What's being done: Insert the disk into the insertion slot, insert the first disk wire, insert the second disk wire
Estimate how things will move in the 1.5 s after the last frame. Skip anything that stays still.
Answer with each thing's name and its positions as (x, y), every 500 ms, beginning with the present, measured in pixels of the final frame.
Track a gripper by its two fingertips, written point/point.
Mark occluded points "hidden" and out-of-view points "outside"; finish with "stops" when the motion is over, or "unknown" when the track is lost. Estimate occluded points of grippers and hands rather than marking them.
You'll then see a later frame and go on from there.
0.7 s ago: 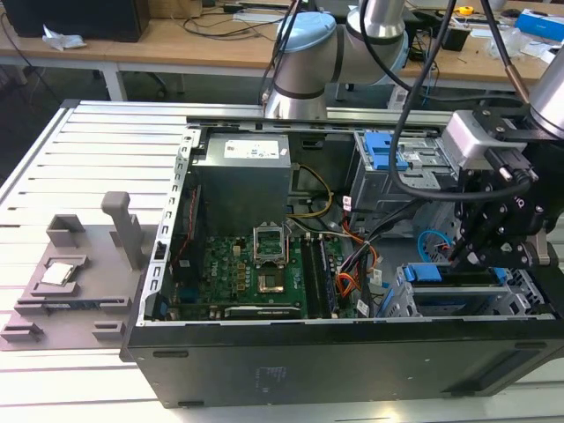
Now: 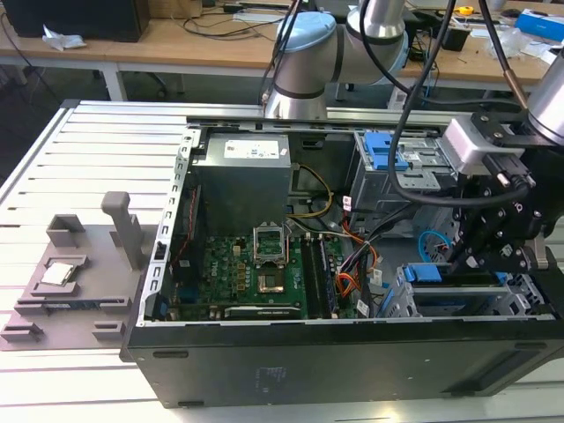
gripper: (456, 263)/(458, 268) (456, 258)/(461, 269) (464, 246)/(470, 257) (478, 236)/(478, 236)

